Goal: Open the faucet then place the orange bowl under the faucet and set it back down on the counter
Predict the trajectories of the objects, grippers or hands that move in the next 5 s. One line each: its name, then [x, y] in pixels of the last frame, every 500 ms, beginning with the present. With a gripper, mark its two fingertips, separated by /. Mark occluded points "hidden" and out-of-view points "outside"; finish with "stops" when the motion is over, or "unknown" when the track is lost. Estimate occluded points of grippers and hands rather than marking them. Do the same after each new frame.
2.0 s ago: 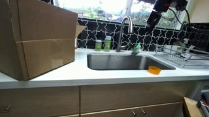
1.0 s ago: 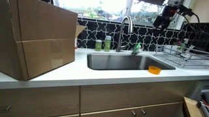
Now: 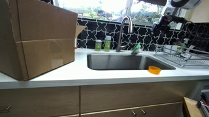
gripper: [161, 38]/[153, 38] [151, 39]/[144, 38] [147, 39]/[140, 38] [141, 39]/[135, 38] [137, 41]/[131, 40] [132, 42]/[129, 42] [130, 43]/[129, 43] [131, 43]/[129, 43] [136, 40]/[131, 39] [153, 41]/[147, 41] [156, 43]/[149, 42]

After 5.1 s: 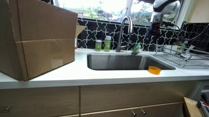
orange bowl: [154, 70] [154, 70] [154, 70] [154, 70] [154, 70] [154, 70] [154, 70] [153, 69] [153, 64] [152, 57] [150, 52]
gripper: [155, 43]/[148, 43] [156, 51]/[150, 51] [154, 59]/[150, 59] [149, 60]/[150, 61] [151, 62]/[155, 63] [149, 63]/[153, 65] [149, 66]/[153, 68] [150, 68]/[151, 69] [151, 64]/[151, 65] [157, 55]/[157, 55] [154, 53]/[154, 53]

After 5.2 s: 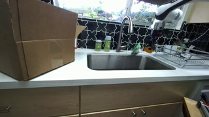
orange bowl: [149, 50] [138, 49] [132, 48] [130, 48] [130, 48] [131, 48] [138, 50] [144, 53] [146, 56] [147, 61] [146, 69]
gripper: [150, 51]/[150, 51] [139, 50]/[139, 50] [134, 50]/[133, 50] [132, 50]/[132, 50] [132, 50]/[132, 50] [133, 50]/[132, 50] [140, 52]/[139, 52] [145, 54]/[145, 54] [148, 56]/[148, 56] [146, 61]/[146, 61] [146, 69]/[146, 69]

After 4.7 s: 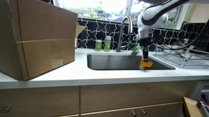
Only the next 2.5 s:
orange bowl: [146, 63] [146, 71] stops
gripper: [146, 64]/[146, 64] [146, 71]/[146, 71] [145, 70]/[145, 70] [144, 62]/[144, 64] [151, 46]/[149, 46] [156, 39]/[149, 36]

